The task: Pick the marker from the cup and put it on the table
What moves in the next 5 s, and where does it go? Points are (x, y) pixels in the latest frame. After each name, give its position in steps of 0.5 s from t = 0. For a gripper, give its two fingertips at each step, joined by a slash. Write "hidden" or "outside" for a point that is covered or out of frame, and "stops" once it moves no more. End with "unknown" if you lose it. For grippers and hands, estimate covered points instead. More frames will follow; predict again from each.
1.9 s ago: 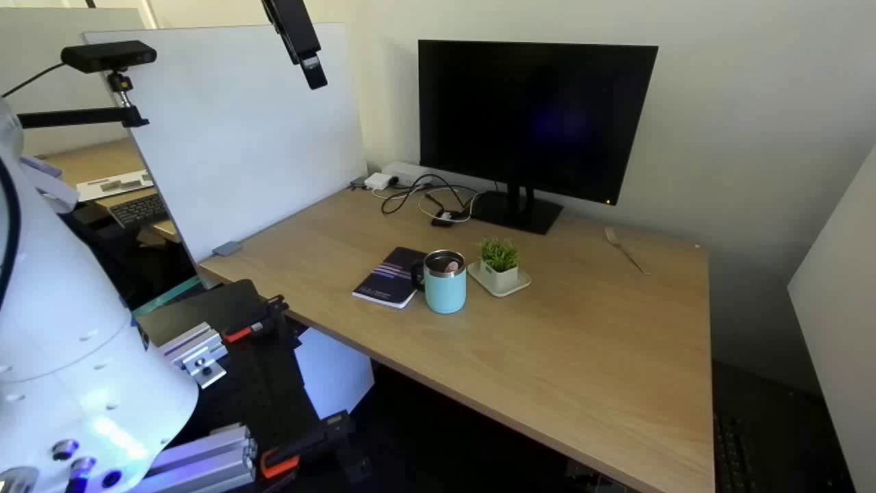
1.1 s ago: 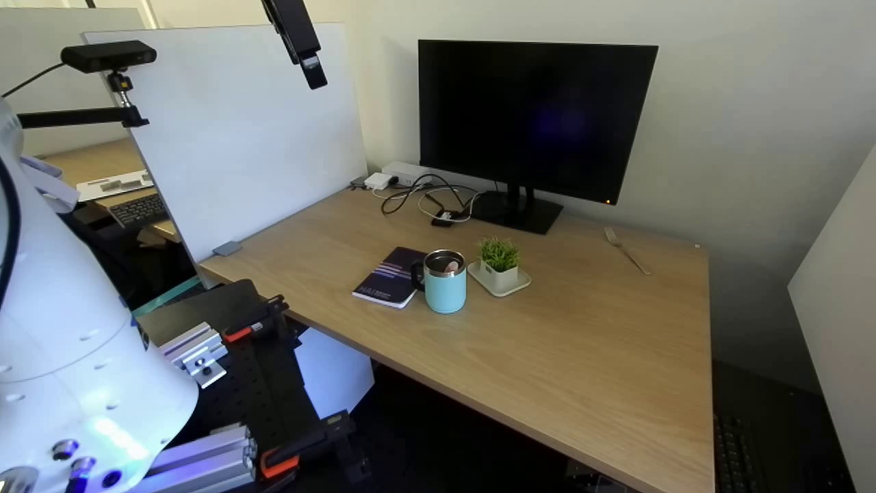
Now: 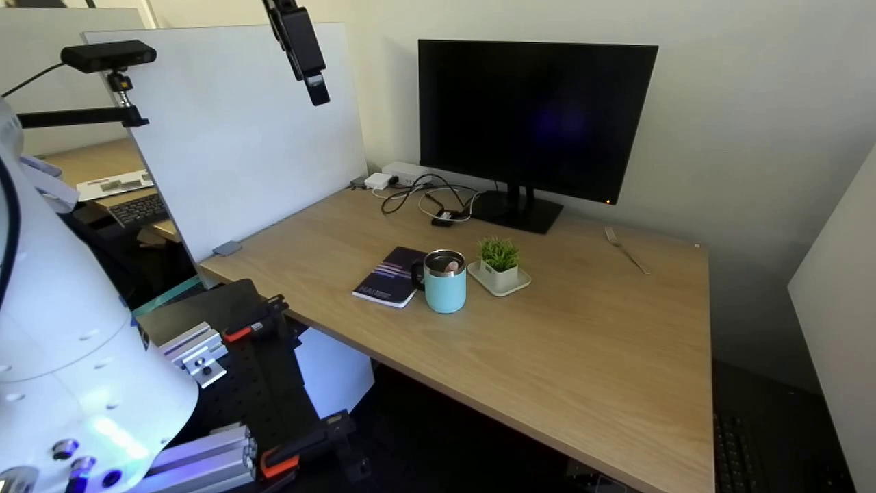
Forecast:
gripper: (325, 101)/(307, 80) (349, 159)/(338, 139) (383, 178)/(379, 168) (399, 188)/(402, 187) (410, 202)/(416, 201) (416, 224)/(425, 224) (416, 228)/(424, 228) (416, 228)/(425, 228) (435, 222)/(447, 220) (427, 226)/(446, 223) (428, 227)/(452, 226)

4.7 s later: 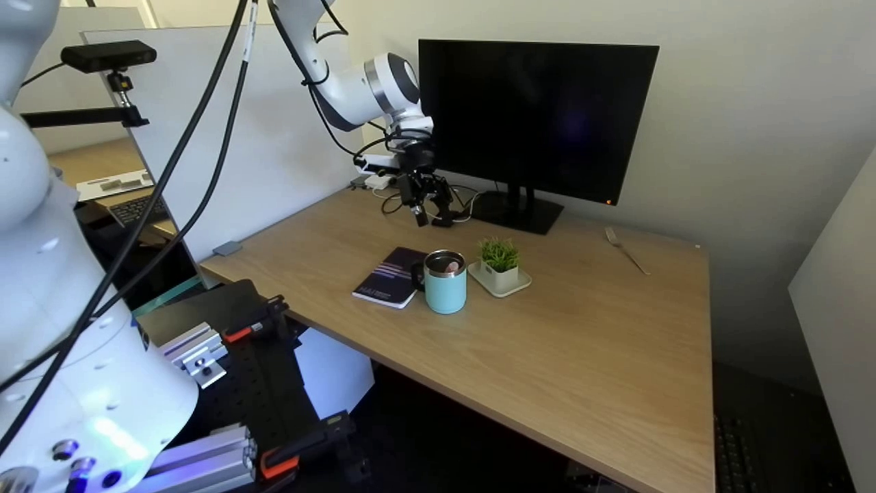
gripper: (427, 225)/(448, 223) (424, 230)/(450, 230) (415, 238)/(443, 238) (424, 244)/(452, 244) (433, 251)/(459, 251) (433, 250)/(448, 249) (435, 250)/(450, 249) (438, 260)/(452, 259) (448, 265)/(462, 263) stops

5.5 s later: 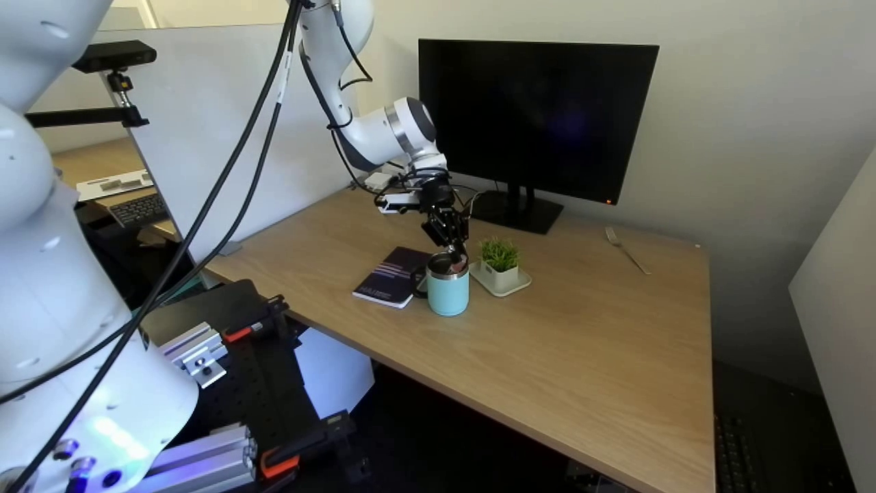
orange-capped marker: (450, 281) (454, 264) (452, 237) (444, 201) (434, 160) (406, 174) (378, 188) (352, 203) (355, 224) (358, 246) (360, 259)
gripper: (459, 262)/(464, 261) (464, 249)/(470, 247) (462, 216)/(467, 215) (454, 184)/(460, 183) (444, 140)/(447, 138) (429, 148)/(430, 145) (403, 181)/(402, 176) (375, 200)/(374, 195) (389, 230)/(387, 225) (385, 243)/(384, 239) (386, 262)/(385, 257)

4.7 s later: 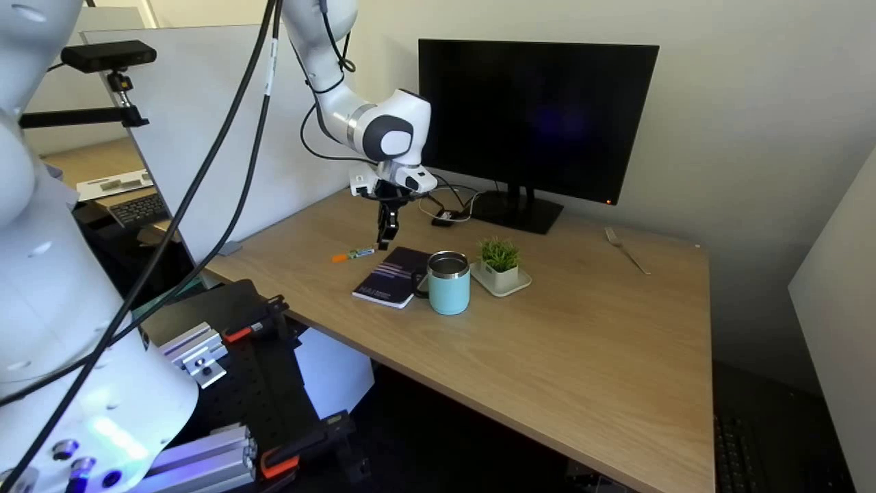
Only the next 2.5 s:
gripper: (384, 249)/(382, 245) (388, 266)/(386, 261) (389, 269)/(387, 262) (401, 265)/(397, 248) (418, 217)/(408, 200) (414, 186)/(400, 170)

